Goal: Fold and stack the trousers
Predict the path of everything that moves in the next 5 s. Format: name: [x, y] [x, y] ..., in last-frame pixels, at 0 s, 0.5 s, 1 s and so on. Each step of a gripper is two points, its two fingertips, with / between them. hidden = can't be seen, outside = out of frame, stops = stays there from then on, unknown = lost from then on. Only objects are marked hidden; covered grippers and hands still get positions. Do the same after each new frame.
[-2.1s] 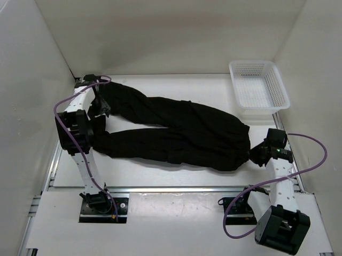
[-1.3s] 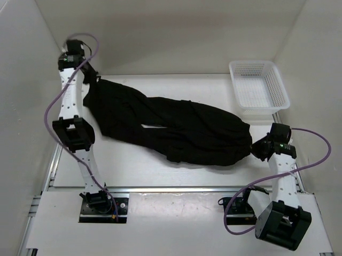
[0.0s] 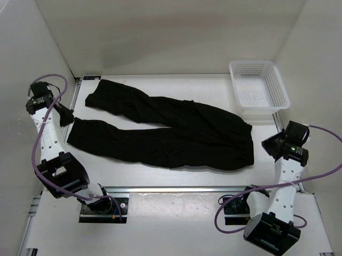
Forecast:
black trousers: [169, 132] [169, 132] [168, 133] [168, 134] [168, 136] [168, 137] [168, 137] [168, 137] [166, 137] [164, 138] [162, 139]
robot's left gripper: [72, 121]/[72, 121] [91, 147]/[91, 147] [85, 151]/[85, 151] [103, 131]/[103, 131] [105, 151]/[105, 151] [98, 114]/[99, 113] [103, 113]/[115, 104] [107, 109]/[107, 109] [87, 114]/[88, 113] [88, 87]/[92, 84] [102, 111]/[109, 106]
robot's right gripper: [263, 144]/[263, 144] [207, 150]/[207, 150] [212, 170]/[212, 170] [186, 145]/[186, 145] [183, 166]/[183, 166] [181, 151]/[186, 150] [218, 124]/[228, 129] [228, 125]/[238, 132] [231, 129]/[240, 136] [230, 130]/[239, 136] [229, 122]/[241, 132]

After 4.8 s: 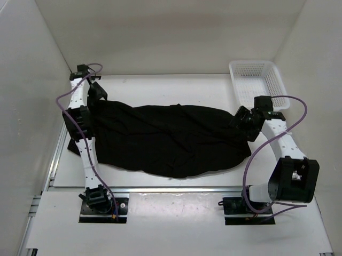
robot's left gripper: [97, 108]/[106, 101] [106, 109]/[106, 109] [97, 88]/[97, 88] [99, 86]/[99, 86] [96, 83]/[96, 83] [90, 78]/[90, 78] [92, 79]/[92, 79] [92, 80]/[92, 80] [95, 81]/[95, 81] [98, 81]/[98, 81] [97, 81]/[97, 81]
robot's right gripper: [228, 127]/[241, 137] [228, 116]/[237, 128] [231, 112]/[236, 121] [234, 110]/[237, 113] [219, 106]/[227, 114] [218, 114]/[218, 114] [222, 106]/[226, 109] [224, 133]/[227, 135] [228, 142]/[237, 150] [226, 128]/[236, 136] [224, 125]/[234, 134]

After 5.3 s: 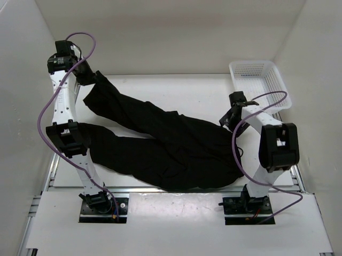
robot's left gripper: [98, 81]/[98, 81] [98, 81]/[98, 81] [93, 88]/[106, 79] [102, 91]/[107, 89] [109, 101]/[109, 101] [82, 65]/[82, 65] [88, 86]/[94, 82] [87, 92]/[93, 88] [103, 107]/[108, 103] [105, 97]/[105, 97] [93, 92]/[103, 85]
robot's right gripper: [223, 127]/[233, 136] [233, 136]/[233, 136] [246, 135]/[246, 135] [246, 135]/[246, 135] [245, 135]/[245, 135] [240, 134]/[240, 134] [243, 134]/[243, 134] stops

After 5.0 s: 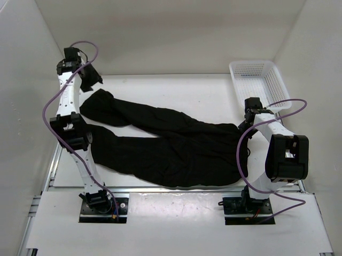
robot's left gripper: [93, 90]/[102, 83] [102, 108]/[111, 102] [106, 98]/[106, 98] [98, 69]/[98, 69] [88, 99]/[88, 99] [107, 96]/[119, 92] [92, 94]/[92, 94] [74, 92]/[86, 82] [90, 86]/[90, 86] [110, 129]/[110, 129] [120, 120]/[120, 120]
robot's right gripper: [244, 136]/[244, 136] [244, 136]/[244, 136] [244, 137]/[244, 137] [243, 137]/[243, 137] [243, 137]/[243, 137] [243, 137]/[243, 137] [243, 137]/[243, 137] [242, 134]/[247, 139] [253, 127]/[253, 127] [226, 158]/[229, 160] [221, 146]/[224, 148]

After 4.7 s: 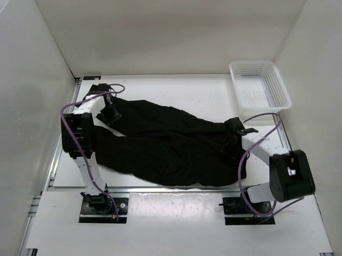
black trousers: [162, 144] [162, 141] [161, 138] [160, 138] [160, 138] [161, 138] [161, 137] [162, 136] [162, 135] [163, 135] [165, 130]
robot's left gripper: [118, 127]/[118, 127] [118, 110]/[121, 108] [88, 119]/[97, 110] [71, 161]/[75, 148] [76, 154]/[80, 145] [85, 153]/[91, 142] [86, 134]/[93, 124] [81, 135]/[89, 125] [81, 151]/[86, 142] [86, 150]/[93, 141] [84, 135]/[84, 135]
robot's right gripper: [222, 155]/[225, 157] [224, 138]/[229, 142] [233, 125]/[248, 136] [231, 137]/[246, 146] [229, 140]/[245, 149] [230, 139]/[246, 149] [225, 158]/[237, 168] [222, 163]/[231, 173] [229, 161]/[230, 163] [231, 159]/[231, 159] [237, 152]/[237, 152]

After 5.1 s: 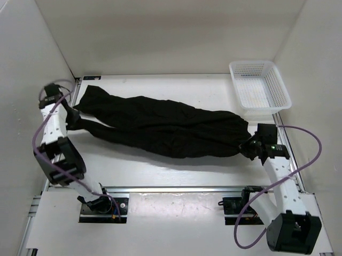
black trousers: [166, 127] [162, 127] [176, 127] [176, 126] [174, 127] [178, 123] [178, 120] [178, 120] [177, 120] stops
robot's left gripper: [78, 124]/[78, 124] [68, 111]/[68, 111] [89, 91]/[89, 91] [94, 94]/[94, 94] [87, 97]/[87, 97] [93, 89]/[105, 81] [90, 80]/[90, 80] [113, 97]/[122, 93] [125, 98]/[125, 98] [119, 82]/[119, 82] [111, 93]/[115, 91]
robot's right gripper: [239, 149]/[239, 149] [251, 147]/[251, 147] [250, 135]/[250, 135] [249, 131]/[249, 131] [254, 140]/[254, 140] [246, 116]/[256, 126] [260, 127]/[262, 129] [253, 135]/[258, 139] [245, 136]/[252, 142] [241, 139]/[241, 139] [245, 139]/[245, 139]

